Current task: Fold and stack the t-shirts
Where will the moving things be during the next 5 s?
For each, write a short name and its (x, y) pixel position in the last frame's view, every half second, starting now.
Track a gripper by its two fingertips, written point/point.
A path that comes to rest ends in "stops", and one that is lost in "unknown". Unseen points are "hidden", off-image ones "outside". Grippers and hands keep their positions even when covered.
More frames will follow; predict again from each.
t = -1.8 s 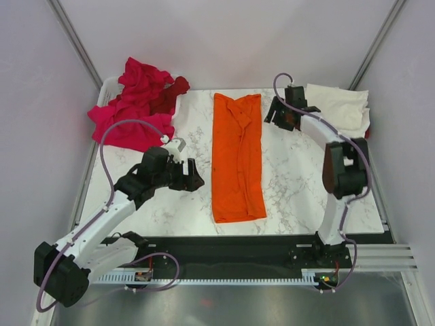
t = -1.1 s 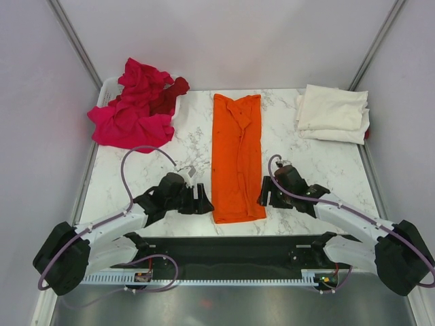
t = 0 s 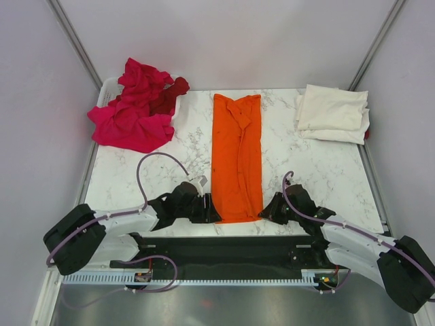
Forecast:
orange t-shirt: (237, 159) (237, 160) (238, 153) (238, 146) (238, 142) stops
robot's left gripper: (212, 219)/(221, 219) (216, 218)/(216, 218) (216, 212)/(216, 212) (222, 183)/(222, 183) (219, 159)/(219, 159) (222, 151)/(222, 151) (215, 139)/(225, 136) (209, 135)/(224, 133) (202, 183)/(216, 181) (207, 179)/(218, 177) (213, 178)/(217, 177)
robot's right gripper: (258, 216)/(260, 217) (260, 218)/(260, 218) (263, 209)/(263, 209) (259, 182)/(259, 182) (262, 158)/(262, 158) (258, 149)/(258, 149) (253, 138)/(265, 143) (262, 140)/(277, 146) (256, 174)/(268, 180) (254, 174)/(262, 178) (254, 174)/(259, 176)

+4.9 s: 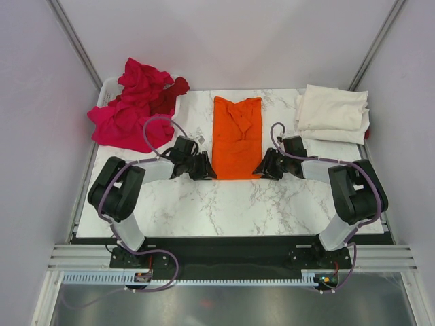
orange t-shirt: (238, 139) (238, 139) (238, 140) (238, 157) (236, 160) (235, 159) (233, 155) (233, 155) (233, 155) (234, 154) (250, 142)
robot's left gripper: (212, 178)/(217, 177) (215, 177)/(215, 177) (215, 177)/(215, 177) (213, 186)/(213, 186) (210, 182)/(210, 182) (211, 155)/(211, 155) (206, 124)/(221, 117) (213, 121)/(228, 114) (188, 153)/(206, 150) (169, 178)/(188, 178) (166, 180)/(186, 180)
robot's right gripper: (254, 173)/(259, 176) (252, 173)/(260, 176) (258, 177)/(258, 177) (260, 196)/(260, 196) (265, 182)/(265, 182) (262, 156)/(262, 156) (248, 118)/(266, 125) (256, 135)/(274, 143) (248, 142)/(263, 149) (250, 149)/(251, 149) (263, 120)/(263, 120)

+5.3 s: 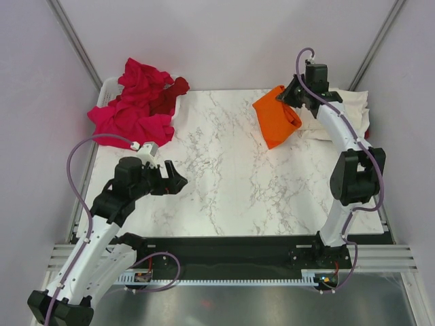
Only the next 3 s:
orange t-shirt: (277, 117) (312, 87) (336, 100) (341, 103) stops
robot's right gripper: (278, 98)/(278, 98) (332, 71)/(332, 71) (356, 92)/(369, 109) (371, 85)/(371, 85) (346, 111)/(346, 111) (352, 126)/(352, 126) (346, 90)/(363, 106)

